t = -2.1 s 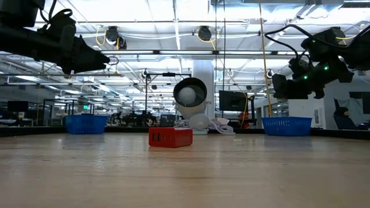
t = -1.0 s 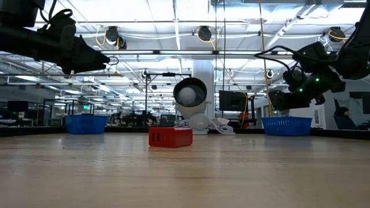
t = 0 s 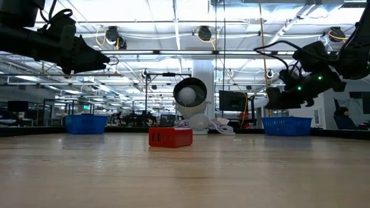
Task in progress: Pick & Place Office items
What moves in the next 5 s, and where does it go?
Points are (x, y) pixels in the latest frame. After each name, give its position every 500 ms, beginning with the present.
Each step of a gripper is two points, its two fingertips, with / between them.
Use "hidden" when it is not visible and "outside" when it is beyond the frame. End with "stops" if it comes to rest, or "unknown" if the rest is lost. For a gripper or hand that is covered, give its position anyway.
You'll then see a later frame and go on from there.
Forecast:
robot's right gripper: (270, 106)/(278, 106) (259, 101)/(265, 104) (252, 99)/(256, 102) (242, 86)/(244, 91) (238, 72)/(237, 77) (233, 56)/(230, 62) (225, 46)/(221, 55) (192, 71)/(187, 79) (179, 120)/(171, 123) (177, 126)/(183, 132) (172, 120)/(176, 124)

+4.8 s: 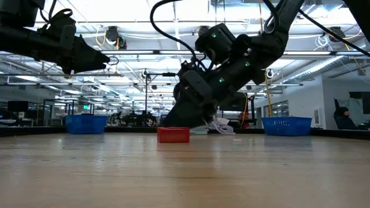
red USB charger block: (173, 135) (171, 135) (171, 136) (172, 136) (174, 132) (177, 120) (205, 92) (239, 91) (254, 99) (277, 106) (281, 110)
robot's right gripper: (173, 121)/(180, 128) (176, 123)/(173, 122) (180, 128)/(176, 126) (186, 134)/(182, 132) (186, 134)/(183, 132) (193, 119)/(188, 120) (217, 93)/(209, 97) (244, 89)/(240, 93) (255, 98)/(262, 100) (278, 105)/(289, 105) (283, 109)/(295, 109)

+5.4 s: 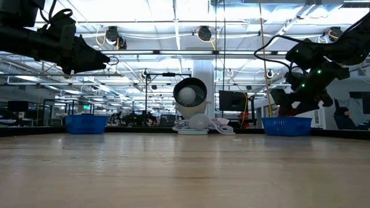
red USB charger block: (284, 114) (287, 121) stops
robot's left gripper: (107, 66)/(110, 59) (107, 66)/(110, 59) (107, 66)/(110, 59) (107, 66)/(110, 59) (107, 66)/(110, 59) (107, 62)/(111, 55) (103, 58)/(101, 48) (93, 57)/(87, 46) stops
robot's right gripper: (283, 110)/(296, 110) (275, 108)/(289, 110) (255, 96)/(265, 103) (244, 85)/(250, 92) (254, 66)/(254, 69) (290, 34)/(285, 45) (303, 25)/(293, 39) (299, 39)/(286, 51) (298, 56)/(285, 65) (298, 58)/(285, 68) (297, 60)/(284, 69)

